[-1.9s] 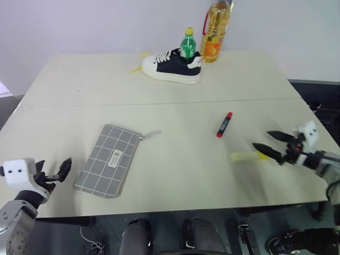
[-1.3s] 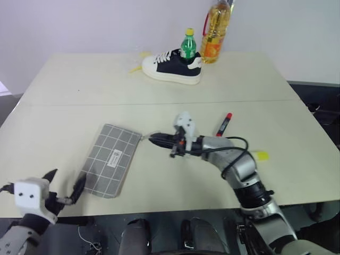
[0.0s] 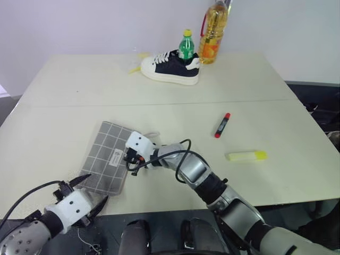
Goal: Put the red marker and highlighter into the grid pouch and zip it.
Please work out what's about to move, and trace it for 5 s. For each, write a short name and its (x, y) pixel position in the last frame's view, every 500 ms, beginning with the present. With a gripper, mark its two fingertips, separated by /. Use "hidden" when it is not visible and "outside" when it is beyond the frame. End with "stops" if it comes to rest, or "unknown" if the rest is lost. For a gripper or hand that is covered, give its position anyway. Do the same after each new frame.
gray grid zipper pouch: (106, 158) (107, 158) (107, 157) (108, 153) (114, 149) (133, 139) (144, 132) (151, 129) (166, 120) (167, 117) (162, 116)
left gripper: (91, 174)/(108, 196) (97, 171)/(112, 195) (99, 160)/(110, 186) (102, 162)/(106, 176) (107, 165)/(108, 169) (120, 156)/(122, 160) (129, 149)/(131, 154) (141, 144)/(143, 148) (152, 136)/(154, 138) (154, 132)/(156, 134) (148, 132)/(151, 134)
right gripper: (123, 155)/(124, 152) (123, 155)/(125, 152) (124, 155)/(125, 152) (124, 155)/(125, 152) (134, 145)/(139, 137) (155, 131)/(163, 119) (165, 122)/(169, 116) (164, 125)/(166, 122) (159, 137)/(160, 135) (165, 148)/(170, 130) (213, 116)/(223, 103)

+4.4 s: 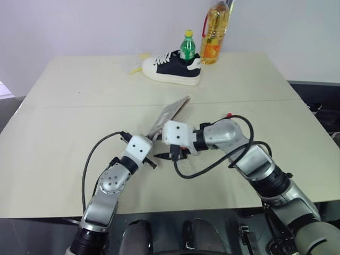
gray grid zipper pouch: (168, 117) (162, 116) (162, 115) (163, 114) (164, 117) (167, 127) (171, 131) (175, 131) (177, 131) (172, 128) (171, 126)
red and black marker: (224, 125) (224, 125) (221, 114) (210, 104) (193, 108) (185, 122) (180, 129) (183, 130) (185, 130) (180, 128) (178, 126)
yellow highlighter: hidden (249, 156) (249, 156) (249, 156) (249, 156) (249, 156) (249, 156) (249, 156) (240, 145) (219, 124) (208, 119)
left gripper: (155, 132)/(157, 134) (148, 132)/(151, 134) (149, 131)/(151, 134) (149, 130)/(152, 133) (148, 132)/(152, 135) (150, 140)/(153, 143) (153, 144)/(155, 147) (157, 144)/(160, 148) (159, 144)/(161, 147) (155, 141)/(157, 145) (154, 140)/(157, 144)
right gripper: (154, 156)/(157, 137) (212, 117)/(223, 103) (214, 112)/(222, 104) (208, 107)/(213, 104) (195, 110)/(196, 106) (184, 124)/(186, 119) (205, 142)/(206, 129) (238, 157)/(240, 139) (236, 150)/(237, 138) (213, 129)/(215, 120) (204, 124)/(205, 114)

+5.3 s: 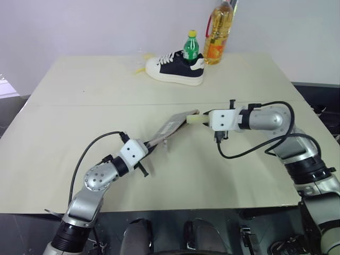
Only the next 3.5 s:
gray grid zipper pouch: (171, 126) (172, 128) (175, 128) (176, 122) (176, 108) (175, 113) (169, 127) (165, 138)
yellow highlighter: (206, 119) (195, 126) (186, 128) (182, 121) (179, 104) (179, 106) hidden hidden
left gripper: (155, 140)/(157, 145) (157, 141)/(159, 145) (159, 139)/(161, 143) (159, 133)/(163, 135) (161, 120)/(165, 122) (156, 124)/(161, 127) (137, 136)/(148, 145) (109, 149)/(127, 160)
right gripper: (202, 124)/(203, 114) (192, 129)/(190, 120) (189, 126)/(188, 110) (189, 121)/(193, 98) (170, 131)/(178, 119) (179, 123)/(181, 119) (196, 133)/(201, 121) (208, 137)/(218, 119)

